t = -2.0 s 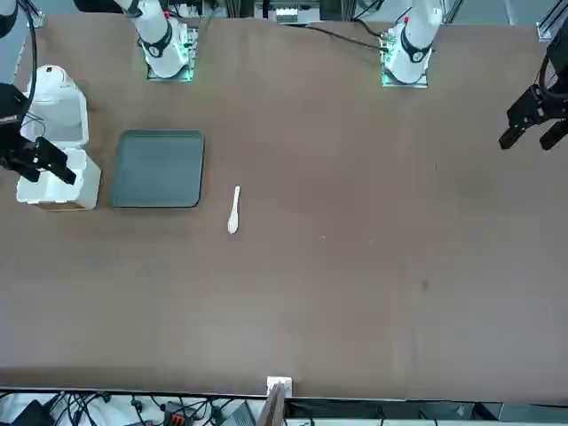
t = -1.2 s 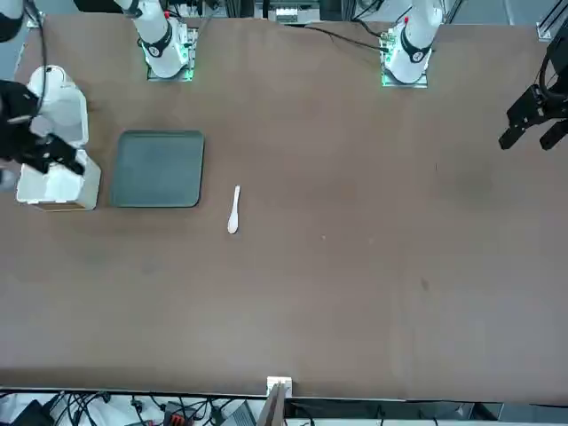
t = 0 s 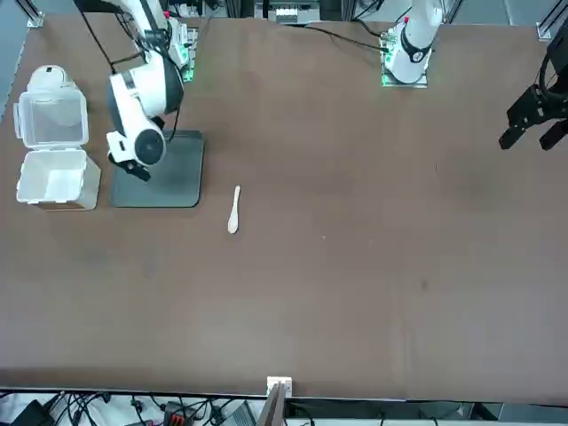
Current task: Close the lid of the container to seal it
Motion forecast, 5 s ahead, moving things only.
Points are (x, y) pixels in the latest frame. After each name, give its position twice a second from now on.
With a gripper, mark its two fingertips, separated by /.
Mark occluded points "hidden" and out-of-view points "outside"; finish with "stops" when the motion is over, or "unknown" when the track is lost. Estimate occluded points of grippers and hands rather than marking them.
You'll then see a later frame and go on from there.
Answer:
white container with clear hinged lid: (56, 153) (56, 153) (56, 153) (56, 153) (56, 153) (56, 152) (54, 150) (50, 153) (49, 174) (53, 177) (53, 177)
left gripper: (160, 157)/(146, 178) (153, 154)/(147, 173) (139, 148)/(138, 166) (123, 143)/(126, 161) (106, 137)/(114, 157) (91, 133)/(103, 154) (83, 134)/(99, 156) (71, 137)/(92, 163) (49, 144)/(76, 172) (11, 169)/(39, 190) (4, 140)/(29, 145)

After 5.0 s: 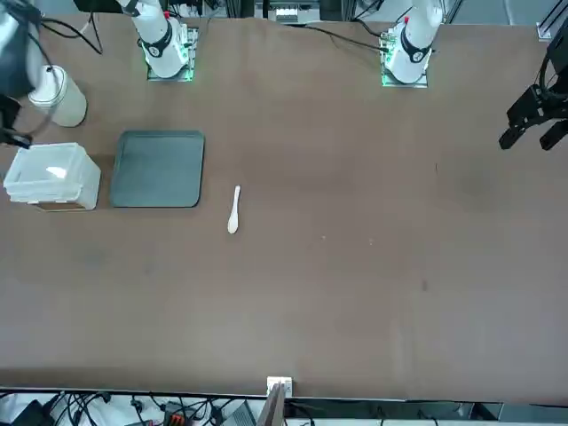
left gripper: (4, 140)/(29, 145) (4, 149)/(26, 155) (9, 158)/(29, 165) (16, 167)/(35, 175) (23, 176)/(40, 184) (27, 179)/(43, 186) (29, 180)/(46, 187) (31, 183)/(48, 191) (31, 183)/(48, 191) (31, 183)/(48, 191) (20, 172)/(38, 176)

